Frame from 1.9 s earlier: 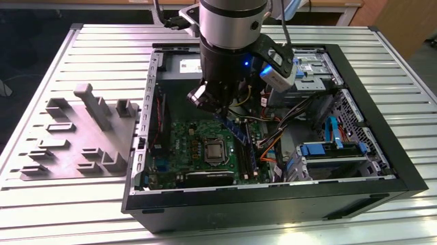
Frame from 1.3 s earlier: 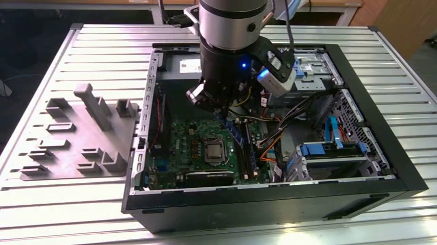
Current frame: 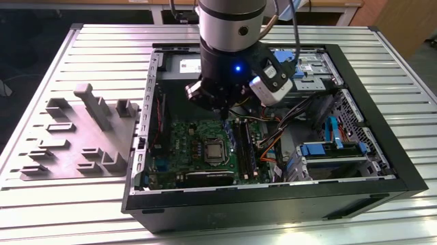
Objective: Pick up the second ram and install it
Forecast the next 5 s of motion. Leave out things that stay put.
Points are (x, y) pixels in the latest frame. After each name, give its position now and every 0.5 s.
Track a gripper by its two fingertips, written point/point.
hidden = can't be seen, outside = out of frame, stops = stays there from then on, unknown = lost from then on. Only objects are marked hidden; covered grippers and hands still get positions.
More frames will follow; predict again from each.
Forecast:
blue RAM stick: (224, 116) (224, 116) (224, 116) (224, 116) (226, 117) (229, 117) (234, 118) (238, 119) (240, 121) (242, 124) (243, 125)
gripper: (220, 117)/(220, 118) (221, 118)/(220, 118) (221, 118)/(220, 118) (221, 119)/(221, 119) (221, 119)/(221, 119) (225, 119)/(225, 119) (230, 119)/(229, 119) (236, 119)/(235, 119) (237, 122)/(236, 122) (238, 123)/(237, 123) (240, 124)/(239, 124)

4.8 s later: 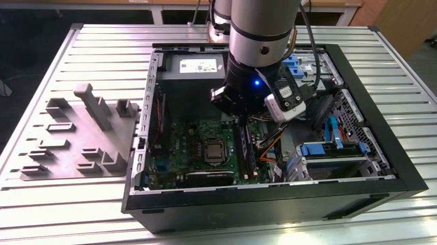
blue RAM stick: (243, 125) (243, 126) (242, 127) (242, 128) (242, 130) (242, 132) (242, 134) (242, 135) (242, 136) stops
gripper: (239, 124)/(239, 124) (239, 124)/(239, 124) (239, 125)/(239, 125) (239, 128)/(239, 128) (239, 129)/(238, 129) (239, 130)/(238, 130) (239, 130)/(239, 130) (239, 132)/(238, 132) stops

